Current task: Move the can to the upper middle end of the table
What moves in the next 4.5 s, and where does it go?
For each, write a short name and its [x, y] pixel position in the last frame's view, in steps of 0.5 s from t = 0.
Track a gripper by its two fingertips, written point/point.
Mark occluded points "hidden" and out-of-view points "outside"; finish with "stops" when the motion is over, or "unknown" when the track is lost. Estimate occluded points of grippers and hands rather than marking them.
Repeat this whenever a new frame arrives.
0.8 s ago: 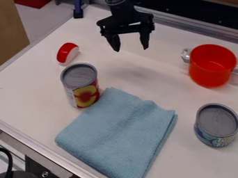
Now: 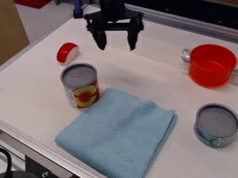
peach can: [80, 85] [80, 85] [80, 85] [80, 85] [85, 83] [93, 76] [108, 64] [125, 54] [143, 48] [151, 44]
black robot gripper: [102, 50]/[132, 50] [67, 57]/[94, 61] [43, 69]/[67, 78] [38, 87]/[59, 100] [52, 88]/[74, 102] [68, 82]/[90, 93] [84, 70]/[107, 80] [103, 59]/[125, 68] [121, 52]/[144, 59] [130, 49]/[153, 55]

